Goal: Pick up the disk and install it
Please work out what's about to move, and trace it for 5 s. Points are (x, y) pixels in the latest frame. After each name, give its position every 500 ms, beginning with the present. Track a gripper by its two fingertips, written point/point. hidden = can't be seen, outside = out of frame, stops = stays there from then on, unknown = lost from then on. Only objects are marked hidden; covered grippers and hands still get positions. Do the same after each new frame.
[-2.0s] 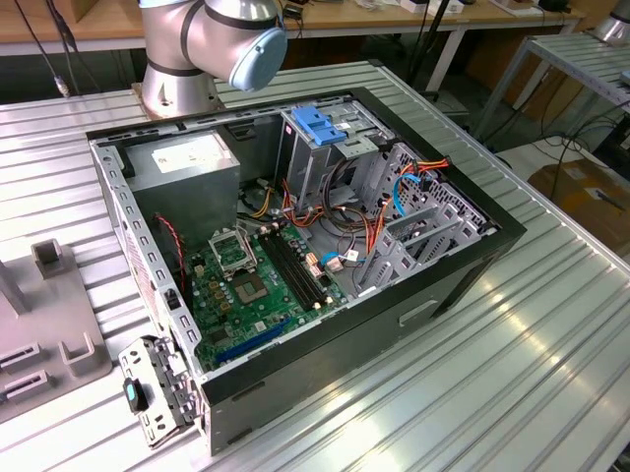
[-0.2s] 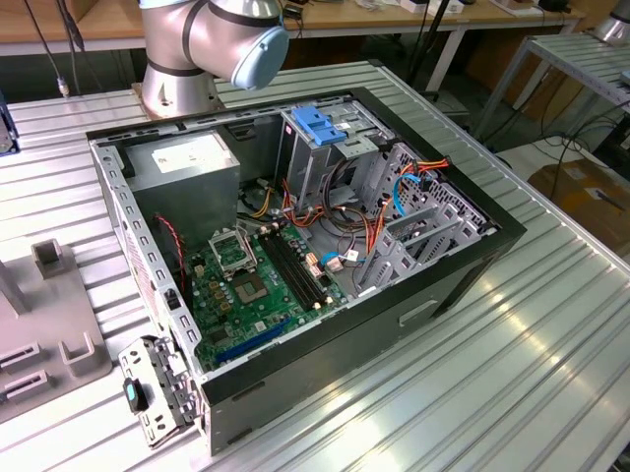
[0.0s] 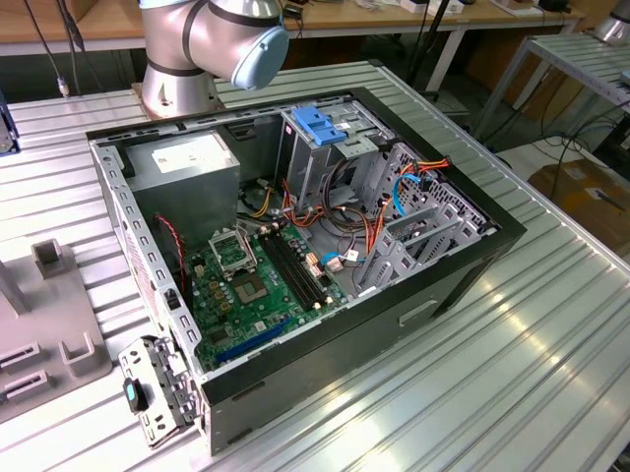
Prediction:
hard disk in blue caddy: (6, 128) (6, 127) (8, 120) (11, 108) (14, 95) (23, 84) (33, 74) (42, 73) (51, 71) (68, 69) (84, 68)
gripper: outside outside outside outside outside outside outside outside (25, 9)/(31, 24) (49, 8)/(56, 22) (76, 7)/(84, 20)

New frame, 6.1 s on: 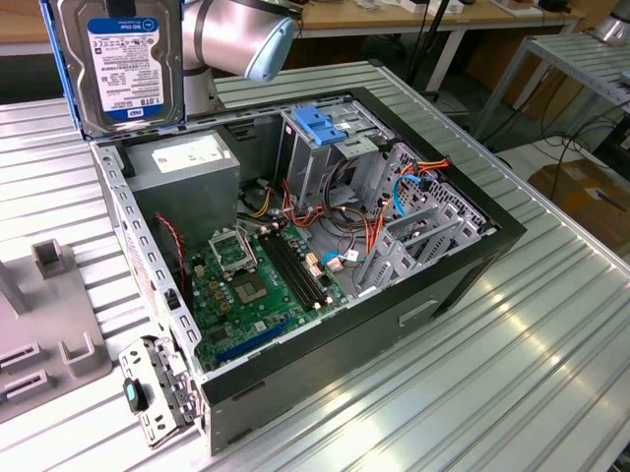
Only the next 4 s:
hard disk in blue caddy: (120, 65) (129, 66) (147, 66) (169, 66) (193, 64) (222, 61) (242, 60) (253, 60) (257, 59)
gripper: (115, 6)/(124, 18) (123, 8)/(133, 21) (138, 11)/(148, 23) (164, 12)/(175, 24) (193, 12)/(205, 24) (218, 12)/(230, 23) (244, 11)/(256, 22) (248, 11)/(261, 21) (256, 10)/(268, 21)

